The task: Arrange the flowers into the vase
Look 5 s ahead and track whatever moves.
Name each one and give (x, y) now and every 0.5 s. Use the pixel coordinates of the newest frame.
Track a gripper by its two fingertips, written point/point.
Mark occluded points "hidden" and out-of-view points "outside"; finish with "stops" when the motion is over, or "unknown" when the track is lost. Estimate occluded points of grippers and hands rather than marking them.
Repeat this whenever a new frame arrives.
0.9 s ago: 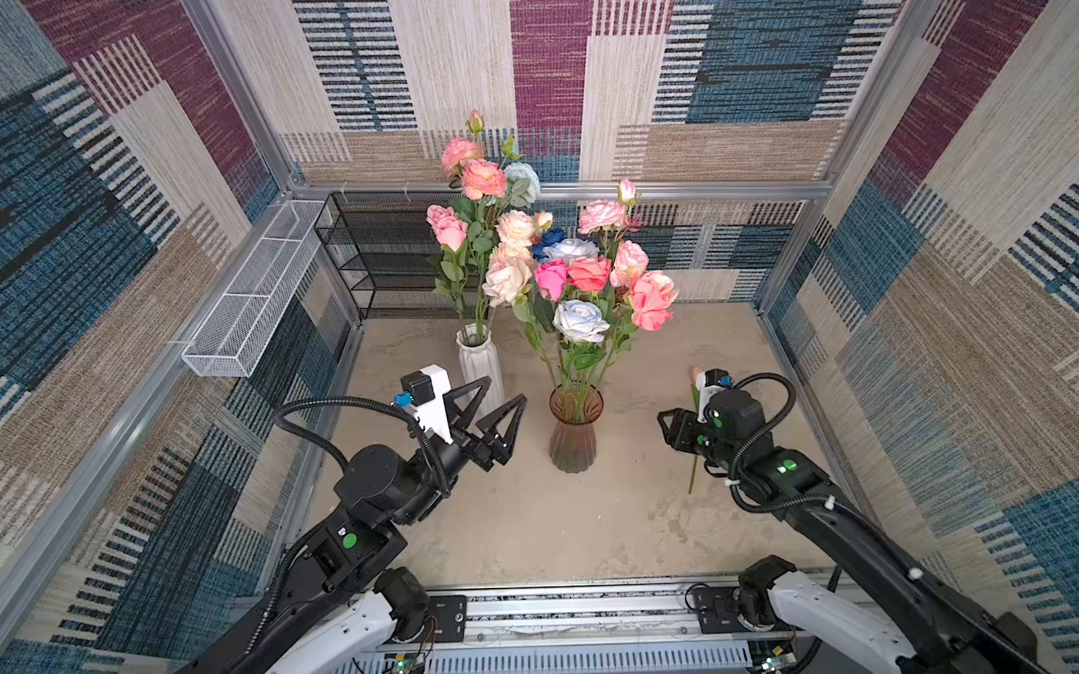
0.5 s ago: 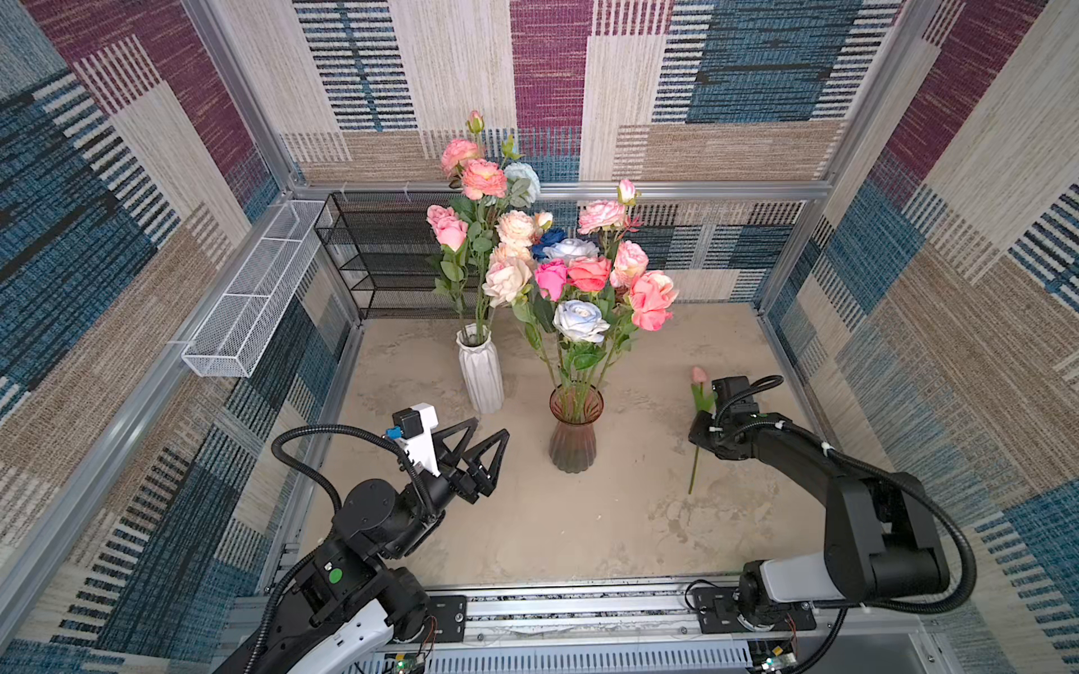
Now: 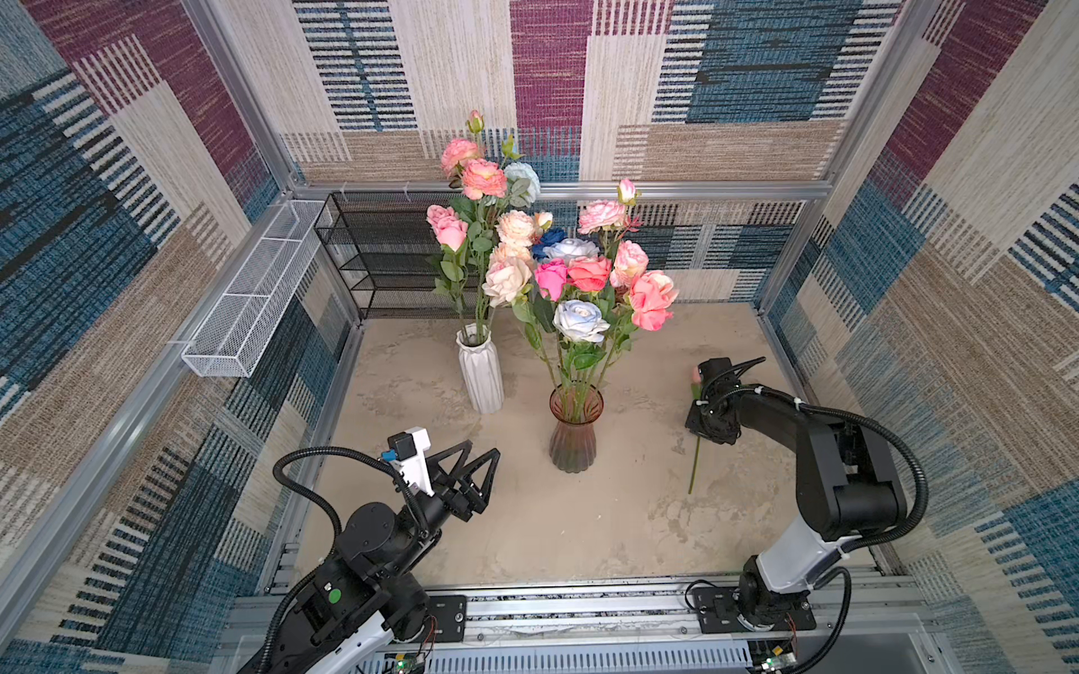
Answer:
pink tulip with green stem: (696, 425) (696, 425) (695, 420) (692, 399) (691, 369) (680, 353) (635, 349) (611, 359) (597, 379) (583, 399) (582, 409)
robot's left gripper: (471, 443)/(497, 451) (472, 446)/(499, 453) (479, 439)/(507, 448) (489, 437)/(516, 447) (483, 439)/(512, 448) (480, 439)/(510, 445) (482, 436)/(513, 442) (482, 435)/(513, 441) (487, 435)/(517, 441) (492, 436)/(522, 442) (477, 431)/(511, 437)
robot's right gripper: (698, 429)/(709, 433) (698, 436)/(701, 436) (693, 438)/(694, 438) (696, 411)/(697, 411) (679, 386)/(680, 385) (689, 369)/(689, 368) (609, 380)/(609, 379) (607, 364)/(608, 363) (592, 362)/(593, 361) (579, 374)/(599, 361) (604, 422)/(631, 396)

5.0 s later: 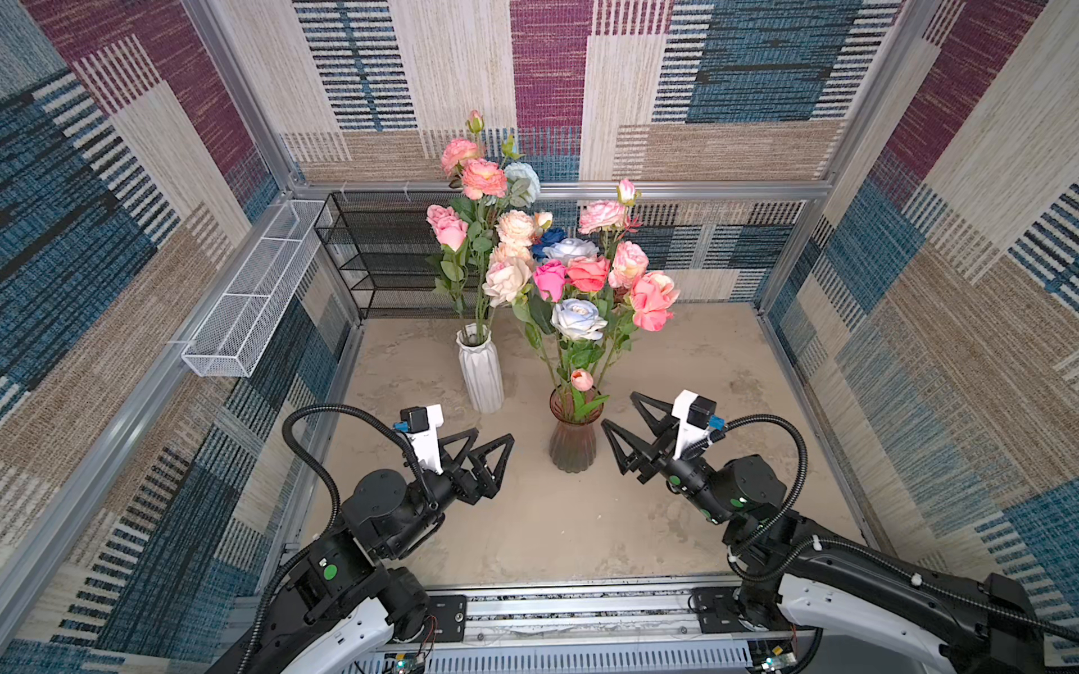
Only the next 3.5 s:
robot's left gripper: (477, 431)/(511, 437) (435, 417)/(480, 405) (376, 405)/(416, 391) (392, 419)/(426, 411) (394, 413)/(436, 405) stops
robot's right gripper: (604, 422)/(631, 396) (644, 405)/(683, 408) (657, 387)/(696, 396) (665, 372)/(706, 385) (682, 376)/(726, 384) (711, 391)/(755, 397) (692, 395)/(733, 394) (691, 393)/(733, 391)

